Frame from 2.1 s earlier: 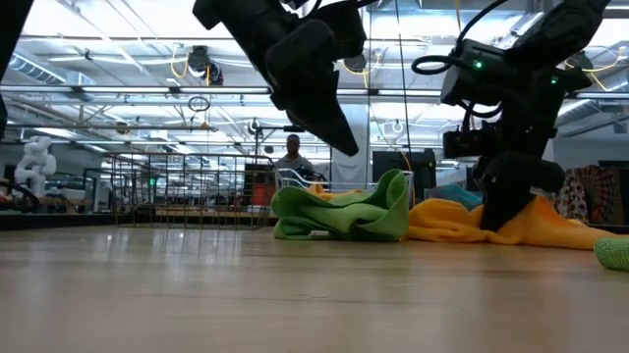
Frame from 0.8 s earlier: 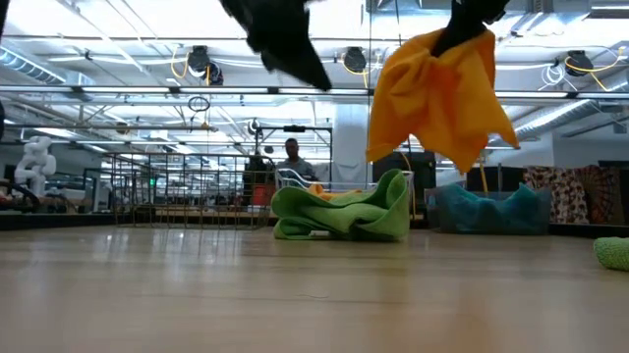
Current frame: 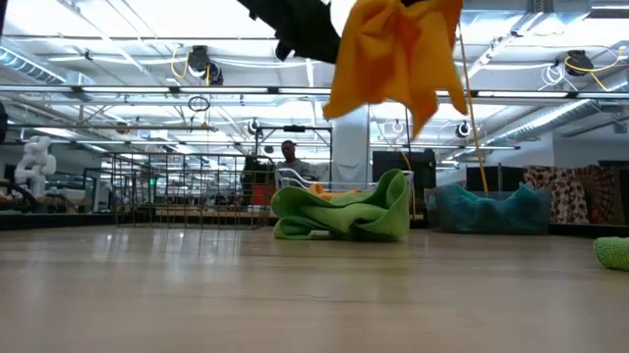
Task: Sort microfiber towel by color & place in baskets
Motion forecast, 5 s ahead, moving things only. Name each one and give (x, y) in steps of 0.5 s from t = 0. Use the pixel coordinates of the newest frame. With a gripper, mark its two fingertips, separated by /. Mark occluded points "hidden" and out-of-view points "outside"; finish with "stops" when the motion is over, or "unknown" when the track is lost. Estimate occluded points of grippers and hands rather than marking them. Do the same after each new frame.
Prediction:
orange microfiber towel: (398, 54) (375, 61) (353, 116) (351, 137) (360, 125) (358, 140) (345, 168) (336, 183) (335, 189) (336, 193) (337, 195)
robot's left gripper: (348, 61)/(352, 58) (327, 64)/(330, 63) (308, 72)/(311, 72) (298, 93)/(302, 94) (294, 84)/(298, 84) stops
robot's right gripper: (399, 10)/(399, 10) (372, 23)/(373, 23) (348, 88)/(348, 88) (341, 100)/(341, 100) (366, 71)/(366, 71) (356, 107)/(356, 107) (334, 149)/(334, 149) (332, 165)/(332, 165) (328, 191)/(328, 191) (330, 195)/(331, 195) (334, 199)/(334, 199)

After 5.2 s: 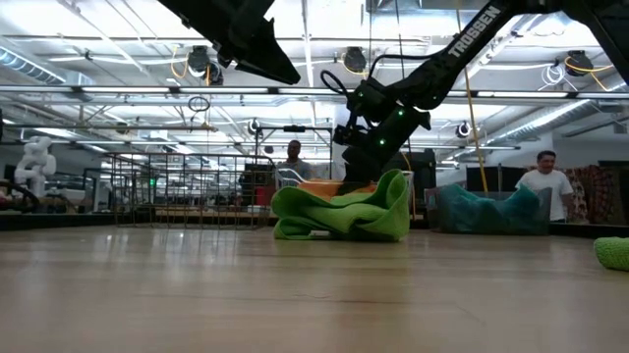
robot's left gripper: (295, 80)/(299, 79) (295, 80)/(299, 79) (295, 81)/(298, 80) (294, 81)/(298, 80) (295, 80)/(299, 79) (296, 81)/(300, 78) (318, 113)/(322, 111) (315, 181)/(323, 180) (327, 171)/(338, 183) (318, 214)/(323, 238) (322, 223)/(324, 241)
robot's right gripper: (335, 201)/(335, 201) (337, 216)/(338, 216) (340, 200)/(343, 199) (349, 182)/(353, 182) (363, 95)/(367, 98) (406, 57)/(406, 67) (412, 97)/(412, 107) (435, 131)/(432, 142) (459, 141)/(452, 154) (457, 130)/(450, 144) (453, 116)/(445, 133)

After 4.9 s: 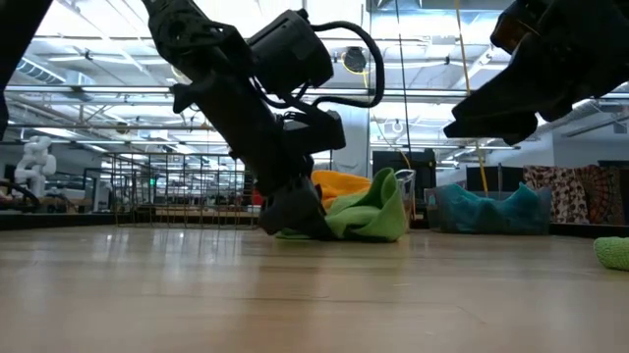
green microfiber towel: (347, 215) (345, 214) (338, 182) (331, 151) (324, 120) (306, 71) (275, 45) (261, 68) (246, 99) (239, 118) (235, 151)
robot's left gripper: (321, 220)/(325, 242) (320, 235)/(320, 236) (325, 179)/(325, 180) (315, 137)/(316, 138) (308, 97)/(309, 97) (292, 48)/(293, 48) (265, 22)/(266, 22) (254, 44)/(255, 45) (242, 74)/(242, 74) (236, 92)/(237, 92) (232, 125)/(232, 126)

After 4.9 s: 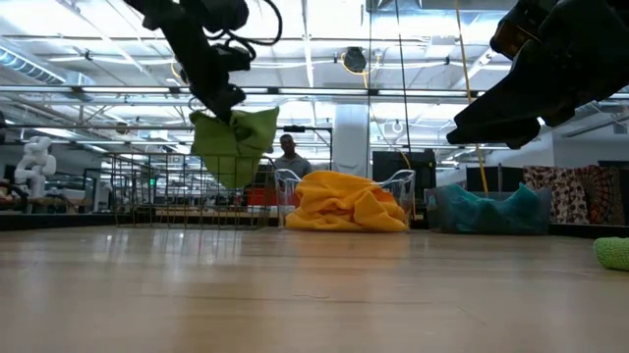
green microfiber towel: (234, 143) (239, 173) (233, 187) (230, 190) (228, 192) (226, 196) stops
robot's left gripper: (230, 119)/(230, 120) (235, 147)/(235, 148) (226, 164)/(226, 165) (221, 169)/(221, 169) (221, 169)/(223, 170) (218, 172)/(224, 172) (220, 156)/(227, 155) (253, 113)/(257, 109) (291, 62)/(293, 54) (295, 83)/(295, 75) (306, 108)/(306, 102)
robot's right gripper: (456, 123)/(448, 139) (456, 124)/(448, 140) (458, 128)/(450, 143) (459, 130)/(451, 145) (459, 131)/(451, 146) (459, 131)/(451, 146) (460, 134)/(453, 150) (509, 141)/(498, 160) outside outside outside

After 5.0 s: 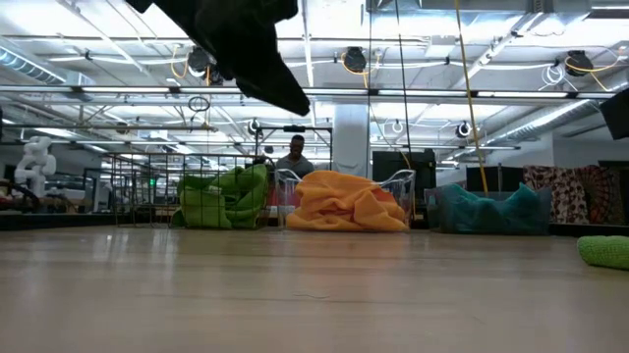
green microfiber towel: (606, 252) (565, 229) (523, 205) (481, 169) (440, 124) (443, 120) (447, 115) (447, 108) (417, 100) (323, 74) (230, 58)
robot's left gripper: (307, 111)/(307, 106) (311, 116)/(310, 110) (327, 89)/(328, 78) (338, 66)/(343, 45) (348, 126)/(370, 105) (348, 163)/(377, 151) (379, 143)/(401, 119) (396, 104)/(402, 95) (389, 59)/(390, 58) (306, 24)/(306, 24) outside
robot's right gripper: outside outside (567, 204)/(567, 204) (465, 116)/(465, 116) (449, 93)/(449, 93) (446, 91)/(446, 91) (445, 89)/(445, 89) (442, 92)/(442, 92) stops

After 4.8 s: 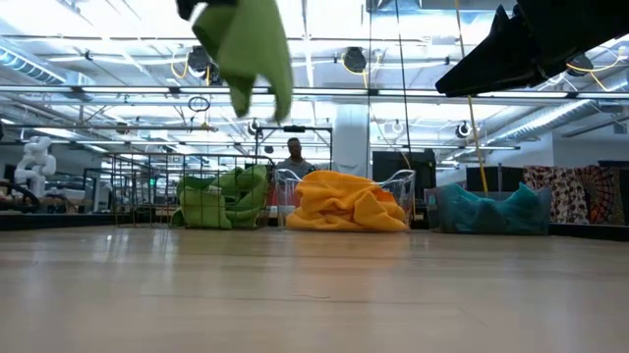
green microfiber towel: (248, 47) (203, 74) (192, 140) (173, 184) (171, 189) (170, 177) (171, 180) (171, 183) (173, 189) (174, 196) (175, 200)
robot's left gripper: outside (212, 32)/(213, 32) (214, 108)/(214, 108) (186, 164)/(187, 164) (184, 178)/(186, 179) (186, 147)/(192, 149) (184, 149)/(193, 151) (187, 135)/(201, 135) (188, 145)/(189, 145) (170, 166)/(170, 166) (194, 195)/(194, 195)

